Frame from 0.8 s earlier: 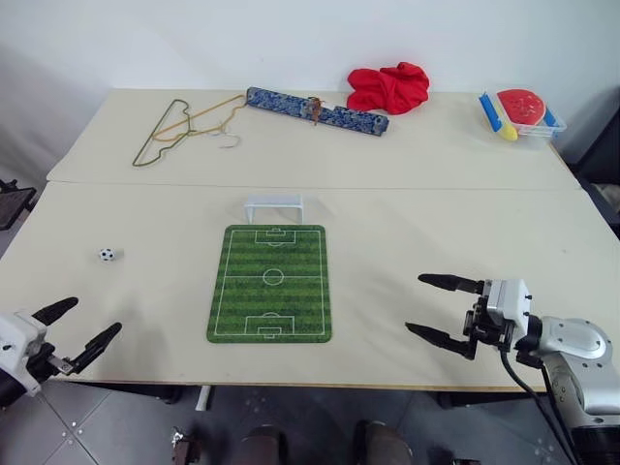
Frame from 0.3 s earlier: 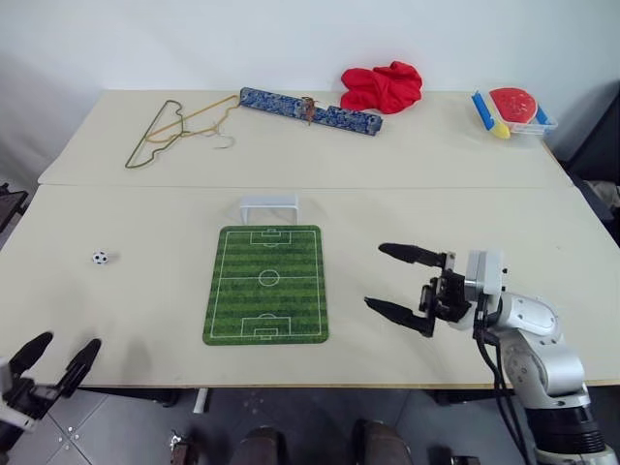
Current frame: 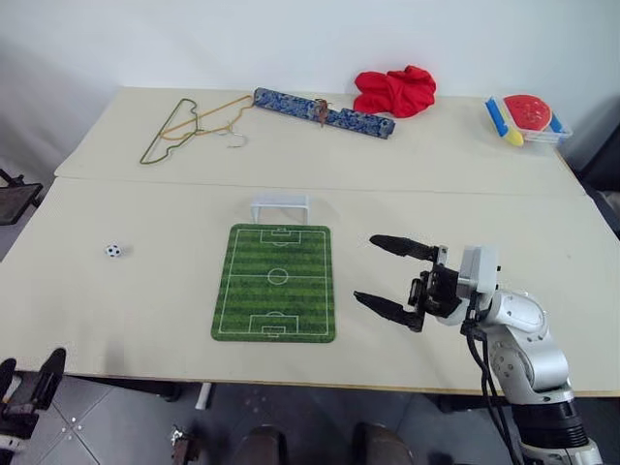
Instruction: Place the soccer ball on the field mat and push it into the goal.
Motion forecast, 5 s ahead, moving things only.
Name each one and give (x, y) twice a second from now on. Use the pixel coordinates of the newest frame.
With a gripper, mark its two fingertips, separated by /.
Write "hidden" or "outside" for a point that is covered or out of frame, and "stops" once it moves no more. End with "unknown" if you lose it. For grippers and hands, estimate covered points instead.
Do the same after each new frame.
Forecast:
small soccer ball: (113, 251) (100, 258) (100, 257) (94, 252) (211, 291) (271, 319) (273, 315) (273, 320) stops
left gripper: (14, 359)/(63, 349) (49, 254)/(95, 246) (84, 257)/(117, 254) (89, 248)/(106, 248) (213, 282)/(219, 297) (274, 310)/(277, 327) (276, 306)/(279, 324) (277, 309)/(279, 337) (275, 305)/(278, 341) (233, 334)/(236, 362) (238, 351)/(241, 366)
right gripper: (369, 238)/(354, 293) (373, 250)/(358, 303) (377, 258)/(359, 309) (371, 259)/(354, 309) (439, 292)/(427, 347) (429, 298)/(417, 357) (424, 301)/(411, 357) (420, 303)/(407, 360) (413, 308)/(401, 364) (403, 306)/(394, 366) (403, 304)/(396, 365)

